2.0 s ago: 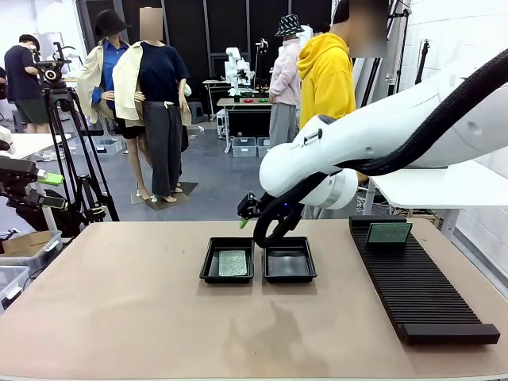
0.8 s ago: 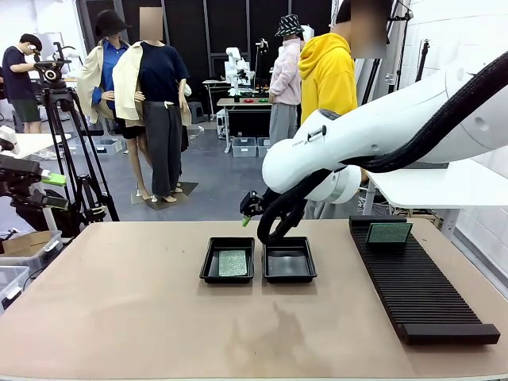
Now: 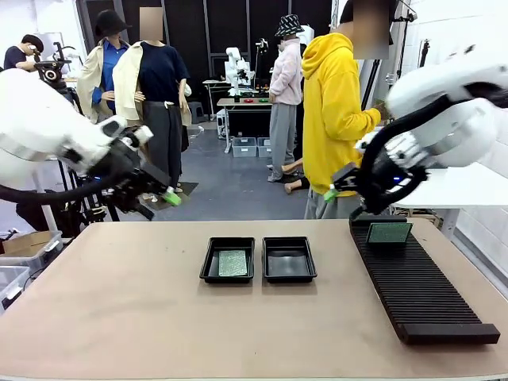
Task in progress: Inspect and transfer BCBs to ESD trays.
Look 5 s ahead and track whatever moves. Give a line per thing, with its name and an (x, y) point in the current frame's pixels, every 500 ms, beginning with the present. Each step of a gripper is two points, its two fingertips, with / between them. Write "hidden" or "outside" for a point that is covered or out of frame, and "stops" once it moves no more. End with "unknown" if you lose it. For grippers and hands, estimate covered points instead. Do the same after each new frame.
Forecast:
black plastic tray: (228, 260) (228, 260) (228, 260) (228, 260) (228, 260) (228, 260) (228, 260) (228, 260) (229, 261) (214, 261) (196, 261)
green circuit board: (233, 264) (233, 264) (233, 264) (233, 264) (233, 264) (233, 264) (233, 264) (233, 264) (233, 265) (218, 265) (201, 265)
robot's left gripper: (176, 203)/(152, 216) (213, 226)/(184, 231) (224, 237)/(194, 237) (224, 254)/(194, 253) (225, 261)/(196, 261) (222, 260)/(194, 261) (219, 260)/(199, 262) (211, 263)/(206, 264) (210, 264)/(209, 264) (210, 264)/(209, 264) (190, 261)/(189, 261)
robot's right gripper: (350, 219)/(325, 201) (388, 212)/(374, 188) (415, 219)/(412, 190) (422, 212)/(426, 181) stops

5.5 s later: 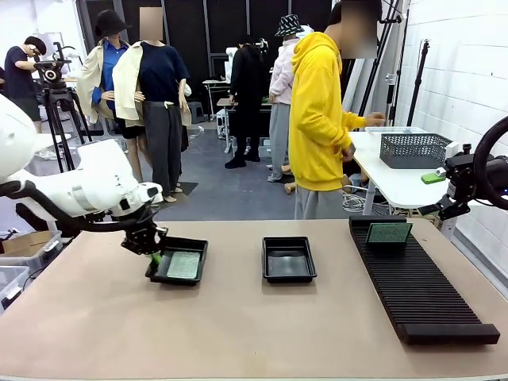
black plastic tray: (178, 261) (142, 262) (107, 262) (95, 265) (90, 267) stops
green circuit board: (183, 265) (149, 266) (115, 267) (104, 270) (99, 271) stops
robot's left gripper: (157, 262)/(156, 262) (114, 262)/(113, 262) (87, 264)/(86, 264) (70, 268)/(69, 268) (72, 267)/(66, 268) (75, 254)/(55, 259) (70, 242)/(38, 247) (71, 244)/(39, 250) (71, 244)/(39, 249) (71, 244)/(39, 249) (83, 230)/(57, 240)

